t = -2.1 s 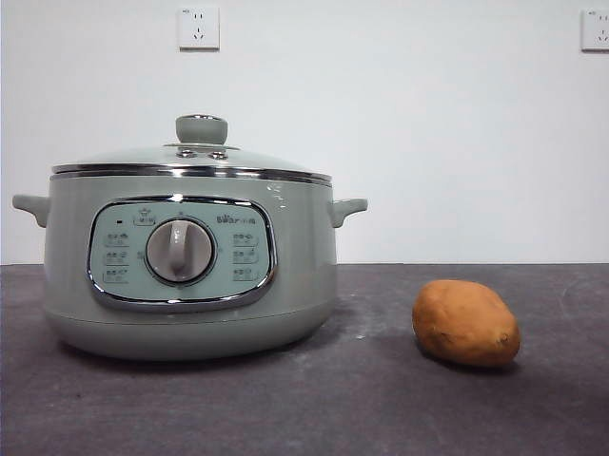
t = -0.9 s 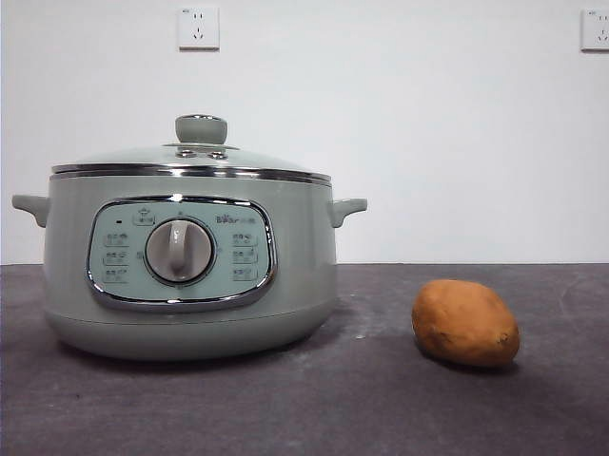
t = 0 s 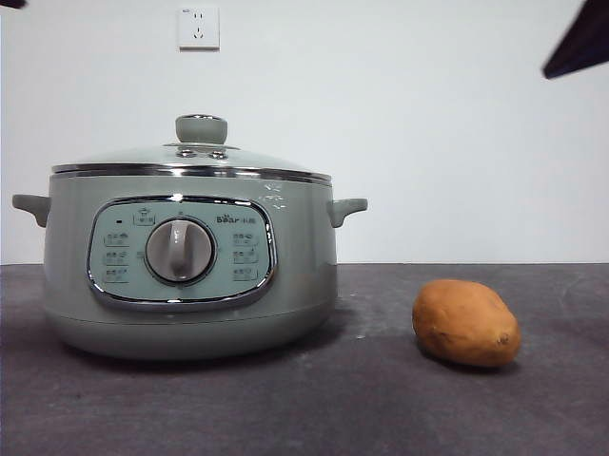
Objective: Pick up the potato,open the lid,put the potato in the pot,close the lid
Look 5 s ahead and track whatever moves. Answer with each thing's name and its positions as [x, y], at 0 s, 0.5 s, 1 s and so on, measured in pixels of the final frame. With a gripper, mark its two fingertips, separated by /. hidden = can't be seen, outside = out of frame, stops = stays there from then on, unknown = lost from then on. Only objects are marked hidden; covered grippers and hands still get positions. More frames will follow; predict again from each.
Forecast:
orange-brown potato: [465, 323] [465, 323] [464, 323] [473, 297] [519, 207] [566, 121] [567, 120] [535, 103] [400, 31] [230, 112] hidden
left gripper: [22, 8]/[27, 2] [30, 26]/[34, 20] [28, 20]/[32, 13] [22, 29]/[26, 21] [77, 57]/[100, 43] [165, 98]/[217, 79] [177, 141]/[231, 135] [176, 138]/[227, 135] outside outside outside
right gripper: [543, 71]/[548, 78] [460, 65]/[535, 127] [405, 252]/[504, 257] [425, 319]/[516, 305] [468, 229]/[538, 218] [515, 144]/[552, 138] [515, 144]/[552, 138] [483, 122]/[529, 122] [352, 25]/[433, 59] [191, 121]/[260, 136] [176, 238]/[244, 246]

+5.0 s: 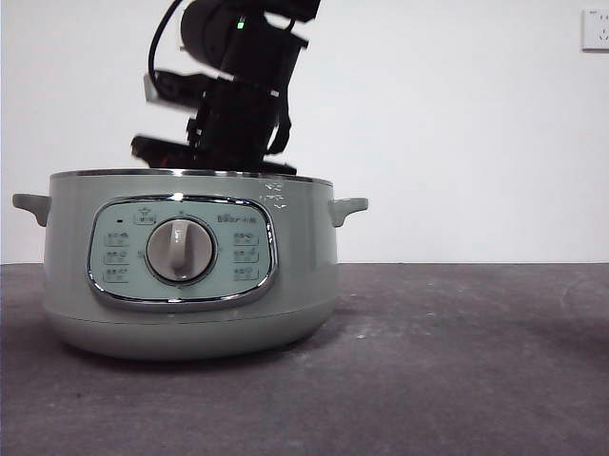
glass pot lid with knob: hidden hidden hidden [166, 45] [198, 120] [196, 155] stops
left gripper: outside outside outside outside [189, 93]/[240, 93] [182, 140]/[233, 138] [176, 142]/[230, 139] [165, 137]/[228, 129] outside [34, 1]/[41, 0] [34, 60]/[44, 49]
right gripper: [176, 237]/[244, 245] [170, 208]/[256, 220] [174, 143]/[259, 158] outside outside outside outside outside outside [498, 70]/[503, 80] [501, 84]/[508, 93]

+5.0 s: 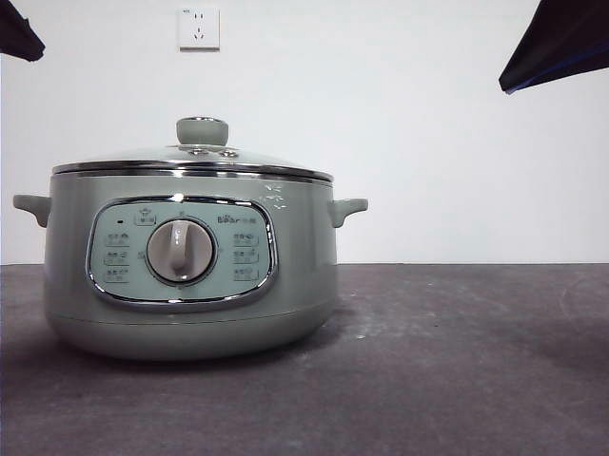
right gripper: [501, 84]/[508, 93] [501, 84]/[508, 93] [501, 84]/[508, 93] [501, 84]/[508, 93] [508, 80]/[515, 90] [587, 42]/[593, 51] outside outside outside outside outside

